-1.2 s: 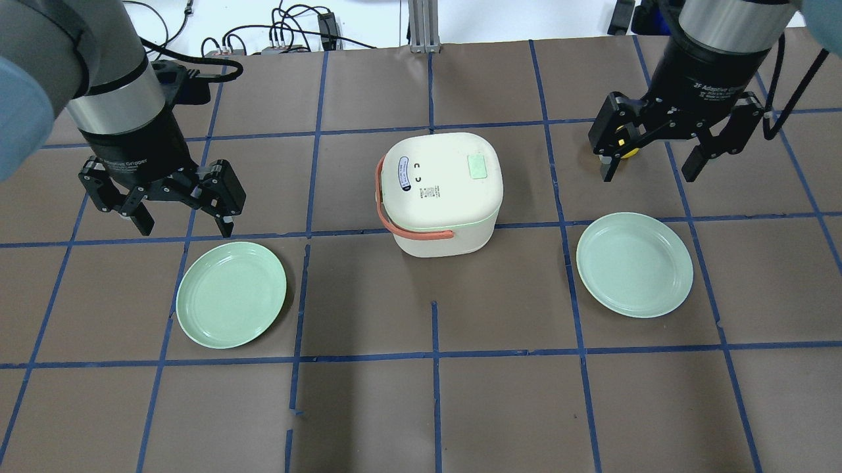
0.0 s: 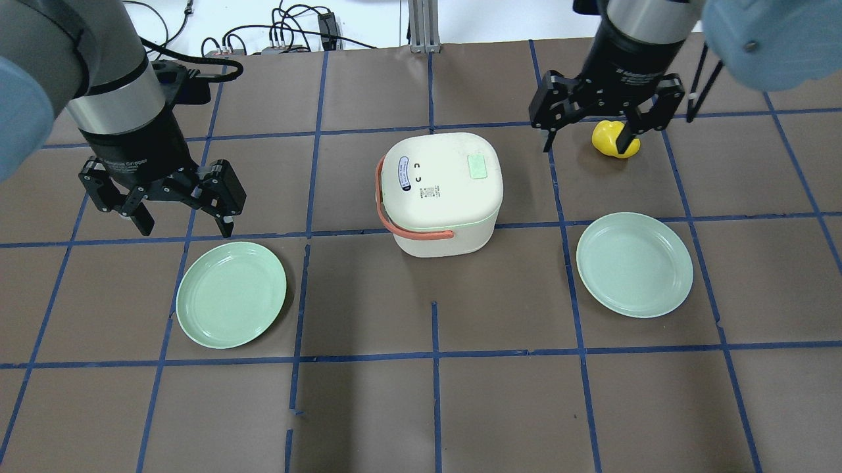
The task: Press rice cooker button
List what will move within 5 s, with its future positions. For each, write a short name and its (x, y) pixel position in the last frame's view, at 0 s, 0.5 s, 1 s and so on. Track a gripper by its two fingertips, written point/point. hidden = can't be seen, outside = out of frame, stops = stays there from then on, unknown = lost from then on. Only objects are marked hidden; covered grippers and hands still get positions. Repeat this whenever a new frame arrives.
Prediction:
robot's right gripper: (550, 147)/(618, 149) (481, 150)/(537, 153) (484, 162)/(498, 163) (483, 157)/(488, 158) (482, 153)/(487, 153) (480, 154)/(486, 155) (480, 157)/(485, 157) (479, 160)/(485, 160) (478, 161)/(484, 162) (475, 162)/(481, 162) (475, 119)/(501, 121)

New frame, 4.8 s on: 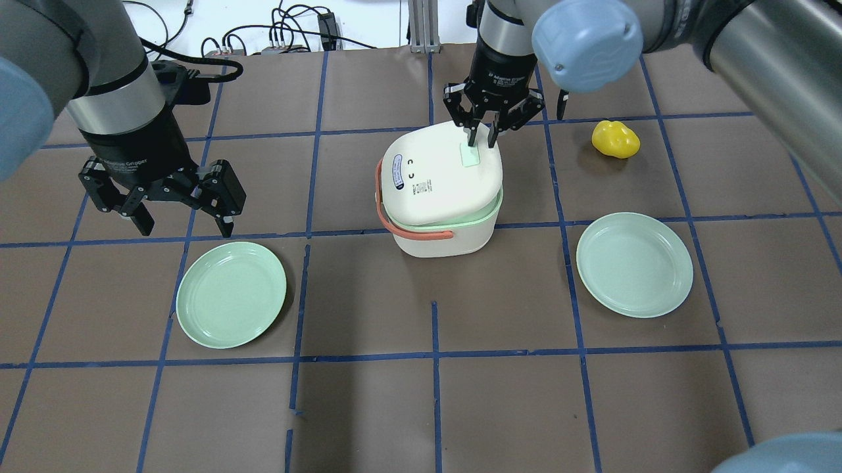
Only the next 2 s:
robot's right gripper: (475, 143)/(487, 143) (479, 90)/(539, 91) (532, 94)/(605, 87) (556, 126)/(629, 120) (583, 148)/(657, 145)

